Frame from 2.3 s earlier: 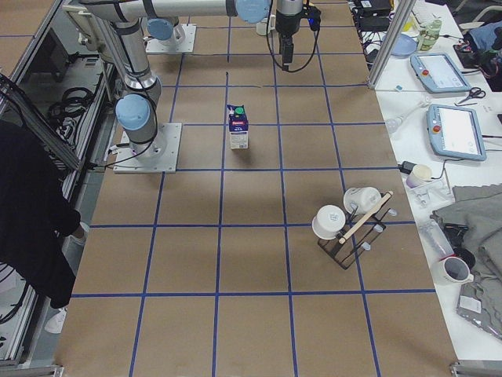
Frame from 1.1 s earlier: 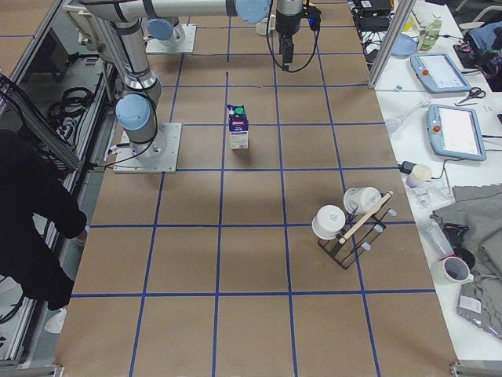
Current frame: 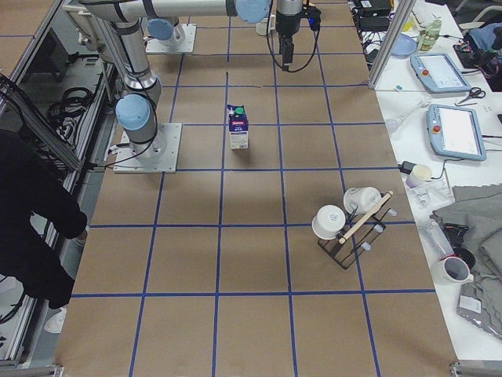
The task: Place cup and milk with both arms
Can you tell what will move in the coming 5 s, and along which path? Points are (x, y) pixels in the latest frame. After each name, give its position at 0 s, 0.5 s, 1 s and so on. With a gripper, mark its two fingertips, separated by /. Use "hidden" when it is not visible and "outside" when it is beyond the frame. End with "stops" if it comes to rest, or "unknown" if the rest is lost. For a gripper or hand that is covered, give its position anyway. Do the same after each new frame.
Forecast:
white mug: (264, 25) (264, 25) (264, 25) (264, 25) (265, 26) (265, 26) (265, 38) (262, 51) (253, 67) (251, 72) (250, 74)
left gripper: outside outside outside (264, 21)/(264, 17) (264, 22)/(264, 18) (264, 22)/(264, 19) (264, 34)/(264, 30) (262, 48)/(262, 43) (252, 64)/(253, 59) outside outside
right gripper: (285, 70)/(288, 63) (285, 70)/(288, 63) (285, 70)/(288, 63) (285, 70)/(288, 63) (285, 71)/(287, 64) (284, 71)/(287, 64) (282, 73)/(285, 66) (281, 74)/(284, 67) (281, 74)/(284, 67) (278, 78)/(282, 71) (275, 82)/(279, 75)

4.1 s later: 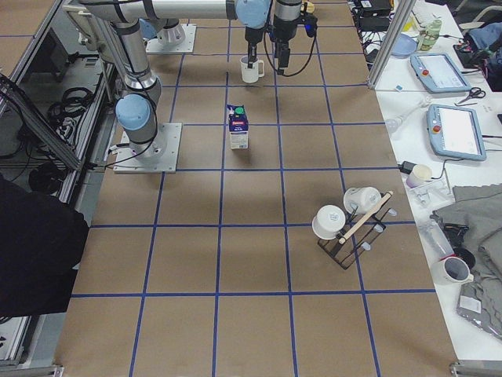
blue and white milk carton: (238, 127) (238, 127) (238, 127) (238, 127) (238, 127) (238, 127) (248, 122) (258, 116) (269, 110) (265, 103) (258, 95)
right gripper: (281, 75)/(284, 68) (278, 79)/(281, 72) (275, 83)/(278, 76) (270, 89)/(273, 82) (254, 104)/(258, 96) (239, 118)/(242, 111) (247, 112)/(250, 105) (257, 104)/(260, 98) (267, 97)/(269, 90) (264, 90)/(266, 84) (257, 83)/(259, 77)

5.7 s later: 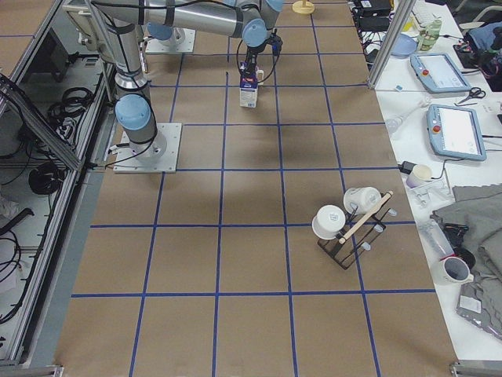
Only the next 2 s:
right gripper: (248, 74)/(250, 68) (255, 72)/(257, 66) (267, 55)/(269, 49) (278, 42)/(279, 36) (278, 55)/(279, 49)

